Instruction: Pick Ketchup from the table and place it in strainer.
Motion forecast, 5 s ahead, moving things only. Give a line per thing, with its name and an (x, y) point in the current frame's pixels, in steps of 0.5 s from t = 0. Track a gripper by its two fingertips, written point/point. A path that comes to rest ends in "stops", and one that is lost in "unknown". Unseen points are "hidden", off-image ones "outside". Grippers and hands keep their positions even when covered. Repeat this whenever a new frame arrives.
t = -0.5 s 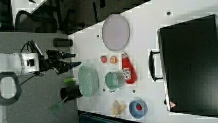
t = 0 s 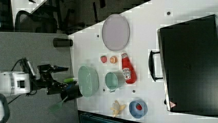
red ketchup bottle: (128, 69) (128, 69) (128, 69) (128, 69) (128, 69) (128, 68) (127, 67) (109, 65) (91, 65) (84, 74) (76, 83)
black robot gripper: (75, 83)/(68, 69) (91, 80)/(85, 71) (107, 77)/(103, 73) (122, 74)/(119, 74) (129, 71)/(126, 70) (131, 70)/(128, 69) (132, 70)/(129, 69) (113, 69)/(110, 68) (94, 69)/(92, 69) (87, 78)/(85, 77) (80, 86)/(78, 86)

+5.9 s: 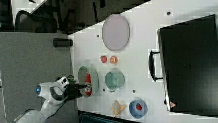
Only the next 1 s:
black robot gripper: (87, 86)/(85, 87) (79, 83)/(75, 78) (72, 79)/(64, 69)

